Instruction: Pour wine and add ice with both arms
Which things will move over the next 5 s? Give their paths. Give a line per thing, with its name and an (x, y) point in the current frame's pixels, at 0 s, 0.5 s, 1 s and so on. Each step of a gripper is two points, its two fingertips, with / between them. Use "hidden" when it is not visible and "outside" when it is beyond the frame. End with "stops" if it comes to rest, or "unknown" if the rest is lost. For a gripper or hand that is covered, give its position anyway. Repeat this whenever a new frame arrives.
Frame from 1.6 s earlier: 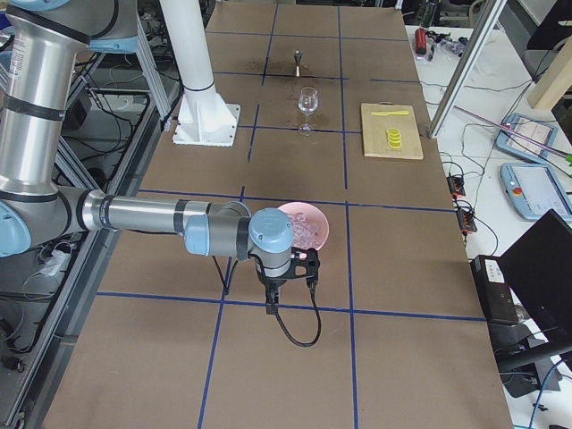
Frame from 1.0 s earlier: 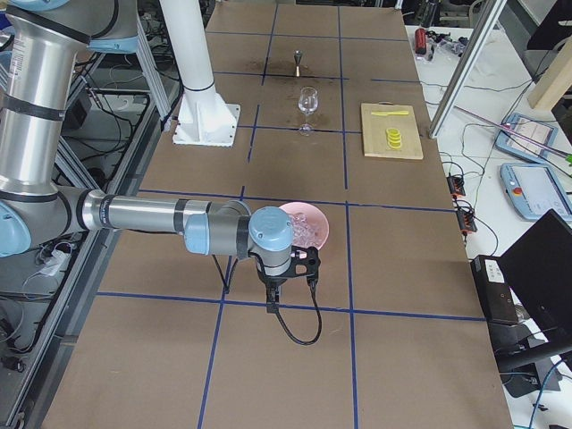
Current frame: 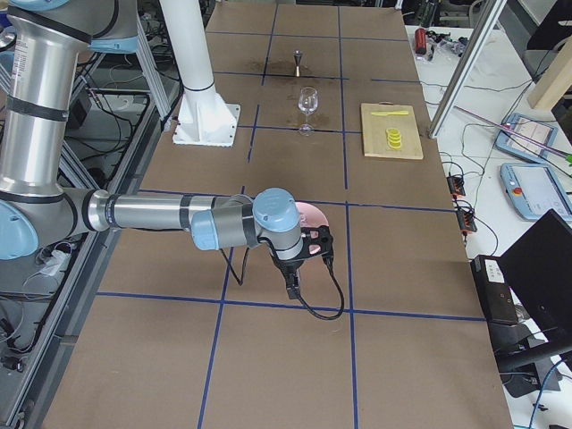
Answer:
robot's left gripper: outside outside outside (344, 5)/(335, 12) (333, 20)/(326, 27) (320, 37)/(314, 45) (307, 47)/(302, 55) (303, 51)/(298, 60) (301, 57)/(296, 66) (301, 64)/(297, 72) (302, 65)/(298, 72)
robot's right gripper: (292, 262)/(295, 293) (300, 256)/(305, 287) stops

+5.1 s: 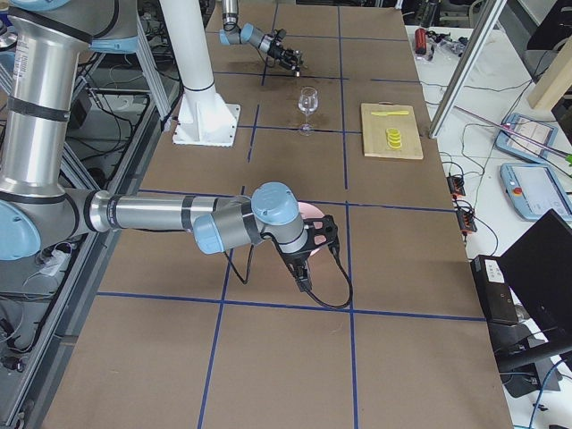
steel jigger: (298, 63) (298, 63) (298, 63) (298, 63) (298, 63) (298, 63) (298, 61) (299, 57) (298, 50) (295, 50) (301, 55)
robot's left gripper: (302, 66)/(298, 72) (302, 66)/(300, 71) (301, 67)/(299, 71) (300, 67)/(297, 71) (300, 66)/(298, 69) (300, 66)/(298, 69) (300, 66)/(299, 67) (301, 59)/(300, 61) (300, 53)/(299, 55) (292, 55)/(289, 57) (293, 62)/(289, 63)

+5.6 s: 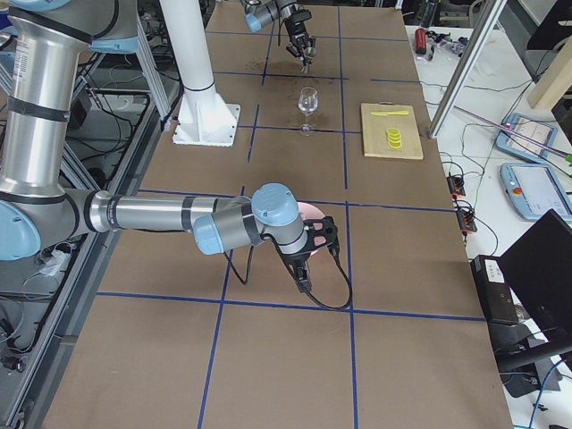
steel jigger: (307, 61) (305, 66) (301, 72) (299, 77) stops
robot's left gripper: (309, 66)/(305, 68) (311, 68)/(307, 70) (304, 77)/(300, 79) (300, 84)/(296, 85) (299, 83)/(295, 85) stops

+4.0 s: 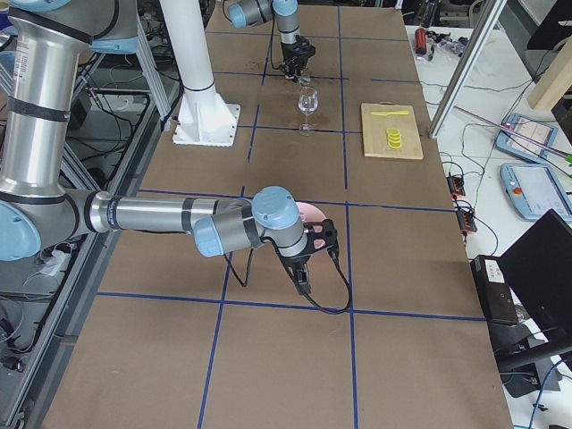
steel jigger: (299, 79) (300, 79) (300, 79) (300, 79) (300, 79) (303, 68) (306, 56) (311, 45) (317, 35) (320, 33) (320, 39)
robot's left gripper: (298, 81)/(294, 84) (298, 80)/(294, 83) (298, 79)/(294, 82) (298, 78)/(294, 81) (298, 78)/(294, 80) (297, 75)/(293, 78) (302, 65)/(298, 67) (309, 50)/(306, 53) (317, 41)/(314, 44) (323, 31)/(321, 34) (325, 38)/(324, 41)

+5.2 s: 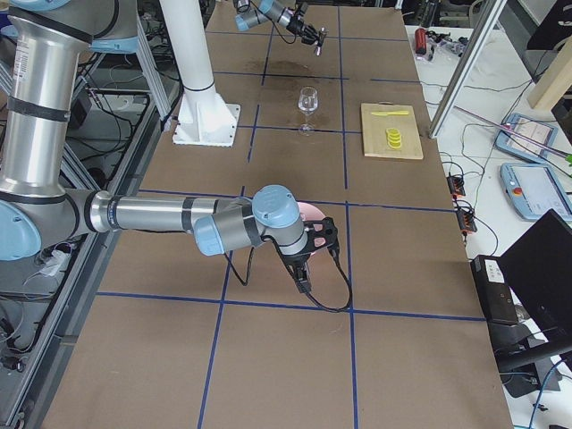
steel jigger: (320, 42) (314, 49) (309, 55) (304, 60) (303, 62) stops
robot's left gripper: (323, 44)/(322, 46) (313, 56)/(312, 58) (308, 61)/(307, 64) (306, 63)/(305, 66) (304, 65)/(304, 67) (304, 66)/(303, 68) (304, 66)/(303, 68) (304, 65)/(303, 69) (306, 58)/(304, 64) (307, 50)/(304, 58) (308, 44)/(303, 51)

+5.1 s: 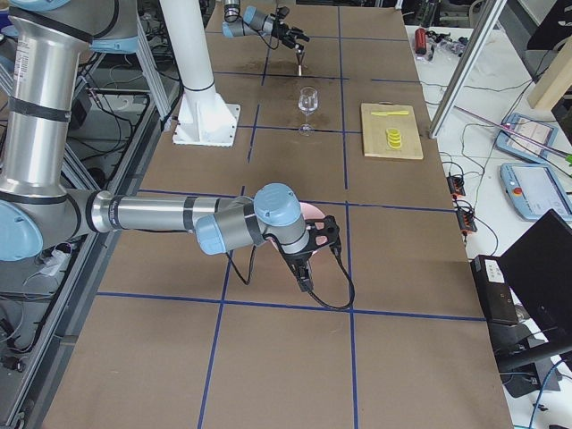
robot's left gripper: (308, 43)/(303, 51) (322, 36)/(315, 47) (338, 23)/(330, 36) outside/(339, 12) outside/(332, 6) outside/(321, 1) outside stops
robot's right gripper: (304, 254)/(309, 285) (303, 254)/(309, 285) (303, 255)/(309, 285) (302, 255)/(307, 286) (302, 256)/(307, 286) (302, 252)/(307, 283) (305, 226)/(309, 255) (308, 211)/(311, 236) (304, 215)/(306, 237) (300, 225)/(303, 242) (298, 226)/(301, 242)

